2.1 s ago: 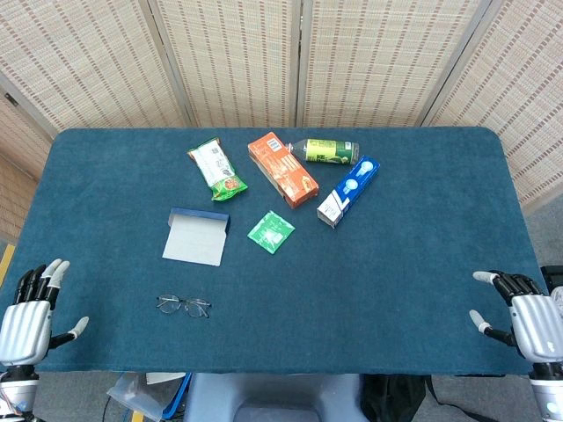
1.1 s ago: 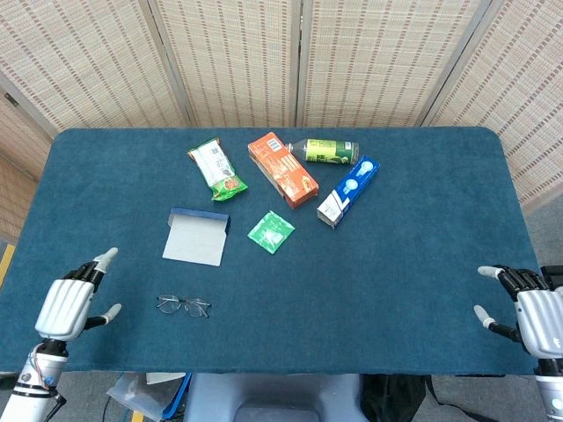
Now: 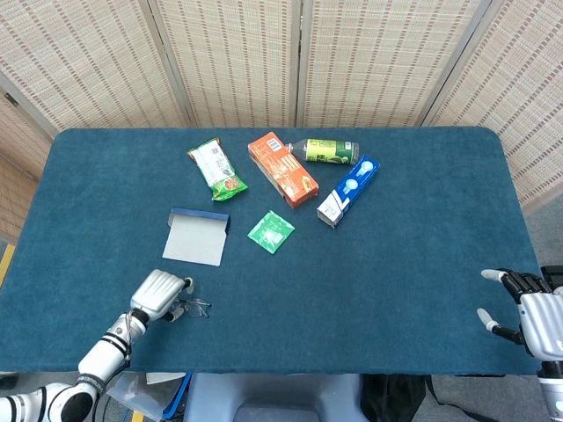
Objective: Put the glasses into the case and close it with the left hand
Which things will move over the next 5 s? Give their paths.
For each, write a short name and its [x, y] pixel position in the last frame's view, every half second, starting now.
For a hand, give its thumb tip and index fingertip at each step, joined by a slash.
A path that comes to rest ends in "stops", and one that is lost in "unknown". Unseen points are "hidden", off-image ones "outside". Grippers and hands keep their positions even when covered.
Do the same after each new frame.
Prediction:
wire-rimmed glasses: [184, 306] [184, 306] [184, 306] [184, 305] [184, 295] [189, 274] [196, 250] [197, 241] [199, 236] [201, 228] [199, 225]
left hand: [181, 309]/[191, 289] [181, 310]/[189, 294] [182, 310]/[187, 298] [182, 307]/[186, 298] [181, 298]/[185, 290] [187, 276]/[190, 269] [195, 252]/[199, 244] [195, 244]/[199, 235] [198, 238]/[202, 229] [199, 230]/[204, 222] [197, 227]/[201, 217]
right hand: [479, 310]/[483, 273] [480, 310]/[484, 273] [481, 311]/[485, 274] [482, 312]/[486, 275] [483, 313]/[487, 276] [485, 314]/[489, 277] [486, 315]/[490, 278] [490, 316]/[494, 279] [494, 318]/[499, 281] stops

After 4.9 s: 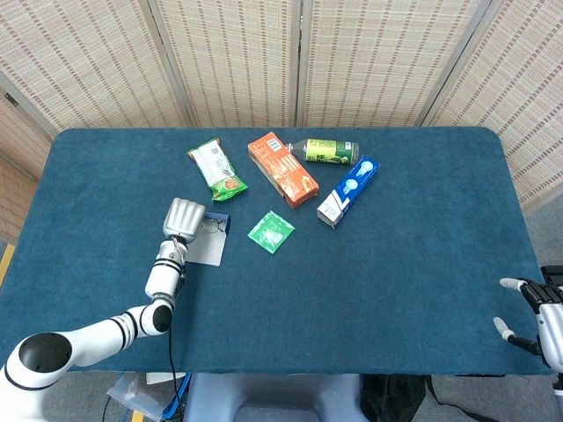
left hand: [197, 227]/[201, 218] [196, 228]/[201, 213] [194, 229]/[202, 188] [196, 228]/[204, 187] [194, 227]/[200, 186] [195, 225]/[200, 182] [197, 232]/[206, 188] [208, 256]/[223, 209] [216, 267]/[232, 222] stops

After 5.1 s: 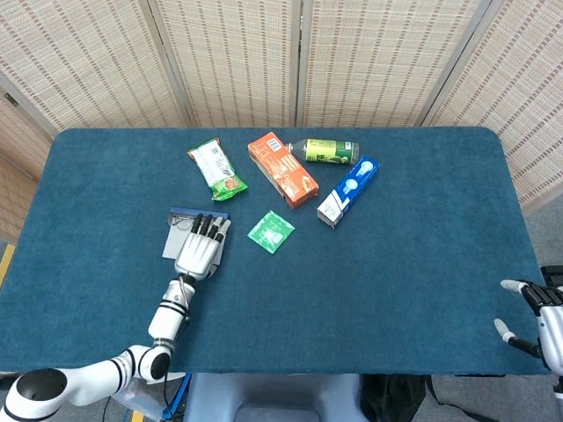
wire-rimmed glasses: [197, 223] [196, 222] [192, 216] [191, 216] [192, 216] [193, 214] [191, 219] [189, 231] [167, 254] stops
blue glasses case with grey lining: [196, 235] [195, 232] [191, 224] [193, 218] [194, 218] [194, 215] [192, 221] [189, 231] [170, 257] [166, 258] [166, 254]
left hand: [216, 265]/[230, 221] [213, 262]/[227, 215] [209, 248]/[219, 204] [201, 236]/[208, 195] [186, 235]/[186, 210] [186, 231]/[186, 212] [182, 238]/[183, 216] [174, 249]/[176, 225] [149, 273]/[152, 247] [148, 267]/[154, 235] [150, 252]/[156, 219]
right hand: [496, 320]/[502, 283] [497, 320]/[503, 283] [497, 320]/[502, 283] [496, 319]/[502, 282] [494, 318]/[500, 281] [494, 319]/[501, 282] [490, 318]/[496, 281] [483, 316]/[487, 278] [477, 316]/[480, 278] [475, 317]/[479, 280] [482, 320]/[486, 282]

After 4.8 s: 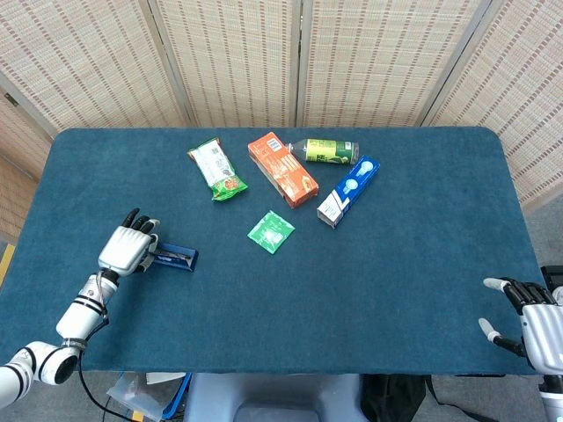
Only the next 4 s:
left hand: [152, 258]/[158, 224] [147, 244]/[153, 211] [142, 241]/[150, 202] [149, 252]/[160, 214] [153, 261]/[167, 225] [153, 265]/[165, 233] [153, 263]/[162, 233] [145, 255]/[150, 220] [135, 247]/[135, 205]
right hand: [481, 320]/[485, 281] [483, 321]/[487, 282] [488, 323]/[494, 284] [490, 324]/[496, 285] stops

